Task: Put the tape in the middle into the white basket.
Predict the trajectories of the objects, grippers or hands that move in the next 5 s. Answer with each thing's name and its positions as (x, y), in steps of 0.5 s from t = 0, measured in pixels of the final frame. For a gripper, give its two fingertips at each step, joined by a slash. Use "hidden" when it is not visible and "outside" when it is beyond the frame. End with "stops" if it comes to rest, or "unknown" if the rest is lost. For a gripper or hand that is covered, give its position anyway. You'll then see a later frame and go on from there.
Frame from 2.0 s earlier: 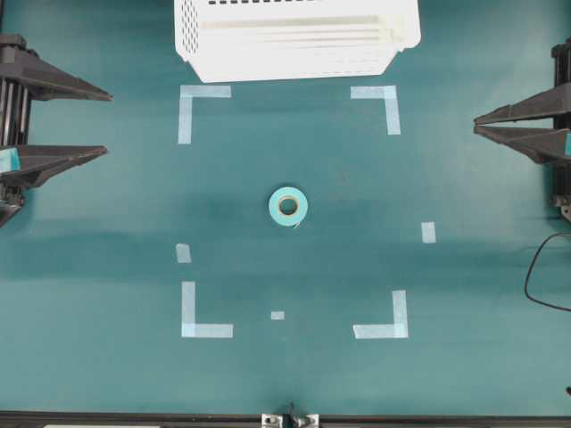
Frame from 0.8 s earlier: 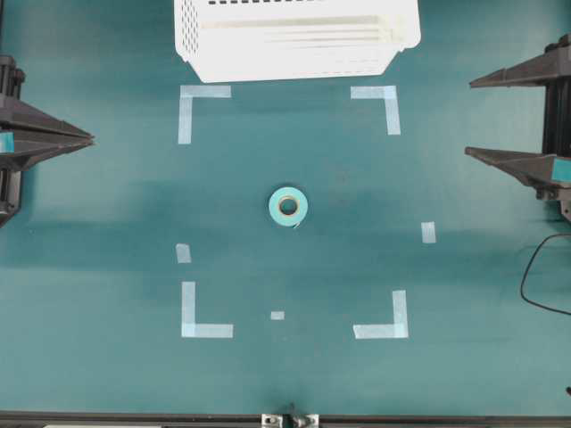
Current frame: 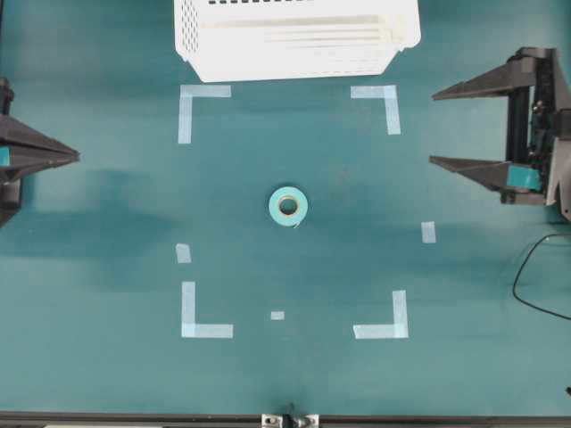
robot's right gripper: (441, 168)/(440, 92) (413, 170)/(413, 97) (380, 173)/(380, 102) (353, 180)/(355, 115) (335, 200)/(335, 137) (317, 208)/(317, 147) (303, 219)/(304, 161) (291, 222)/(294, 166) (289, 224)/(294, 171) (285, 230)/(291, 178) (285, 231)/(290, 179)

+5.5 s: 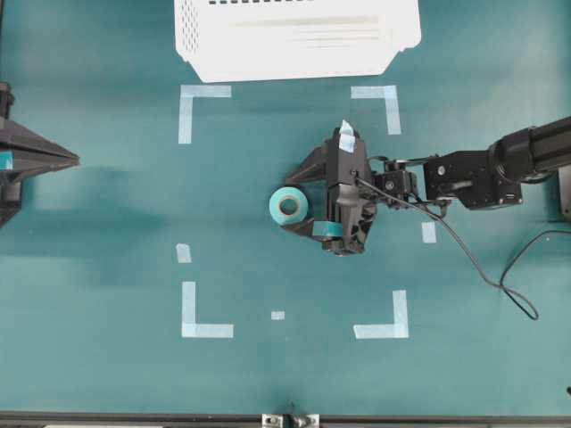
teal tape roll: (288, 206) (288, 206) (288, 206) (288, 204) (289, 204) (287, 190) (288, 167) (292, 159) (293, 131) hidden hidden
robot's right gripper: (283, 231)/(289, 180) (278, 231)/(285, 180) (277, 231)/(284, 181) (278, 220)/(283, 187) (275, 219)/(280, 186) (271, 208)/(276, 172) (272, 183)/(278, 144) (276, 176)/(283, 138) (275, 145)/(284, 107) (290, 57)/(306, 22) outside

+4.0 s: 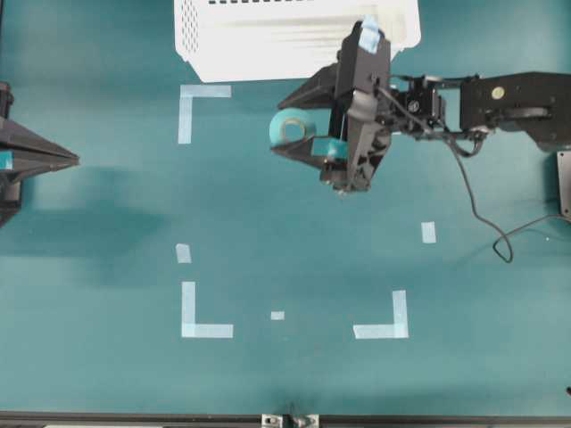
teal tape roll: (293, 131) hidden hidden hidden hidden (327, 44) stops
robot's right gripper: (275, 146)/(284, 107) (290, 59)/(306, 23) outside outside (307, 2)/outside (302, 7)/outside (298, 31)/outside (300, 102)/(315, 40) (331, 144)/(338, 80) (362, 143)/(370, 78) (426, 146)/(432, 78)

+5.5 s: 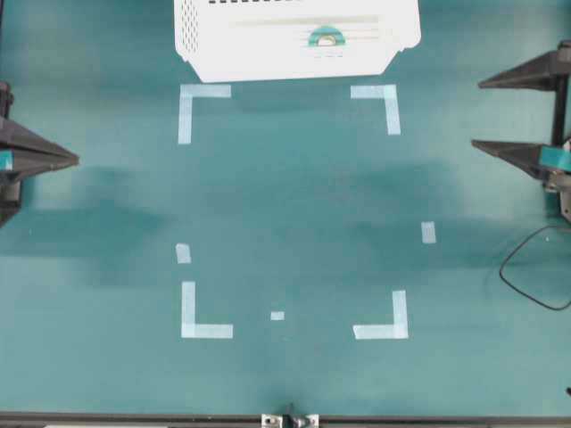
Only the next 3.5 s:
robot's right gripper: (479, 150)/(485, 84) (496, 152)/(505, 90) (495, 161)/(504, 101) (495, 170)/(502, 110) (496, 173)/(501, 114) stops

